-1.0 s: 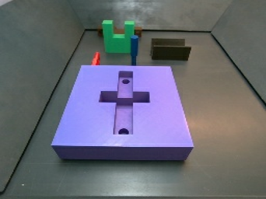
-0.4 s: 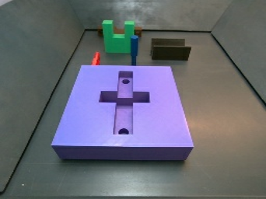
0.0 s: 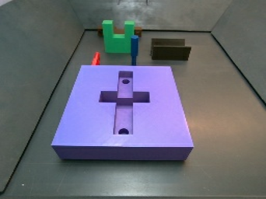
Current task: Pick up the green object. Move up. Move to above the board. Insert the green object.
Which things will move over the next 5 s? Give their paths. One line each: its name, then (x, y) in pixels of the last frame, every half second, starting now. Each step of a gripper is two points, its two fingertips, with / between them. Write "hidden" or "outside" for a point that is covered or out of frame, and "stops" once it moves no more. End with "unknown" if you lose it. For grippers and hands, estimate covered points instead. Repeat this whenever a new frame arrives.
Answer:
green U-shaped block: (119, 38) (119, 38) (119, 38) (119, 38) (119, 38) (119, 38) (120, 37) (120, 37) (121, 39) (122, 40) (122, 16)
gripper: (146, 3)/(119, 3) (146, 10)/(119, 10) (146, 19)/(120, 18) (145, 26)/(120, 26) (145, 30)/(120, 30) (143, 35)/(119, 34) (135, 36)/(125, 36) (135, 36)/(124, 35) (136, 37)/(125, 36) (138, 38)/(127, 37) (140, 17)/(127, 16)

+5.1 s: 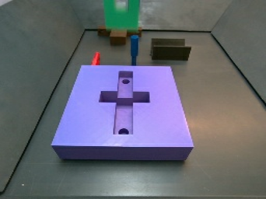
green U-shaped block: (122, 12) hidden hidden hidden hidden (115, 16) (130, 56) (129, 70) (126, 75) (123, 78) (122, 82)
gripper: (139, 4)/(127, 4) outside outside outside outside (158, 5)/(130, 7) (164, 50)/(140, 50) (160, 70)/(139, 69) (155, 77)/(135, 76) (151, 76)/(132, 76) (150, 79)/(131, 80)

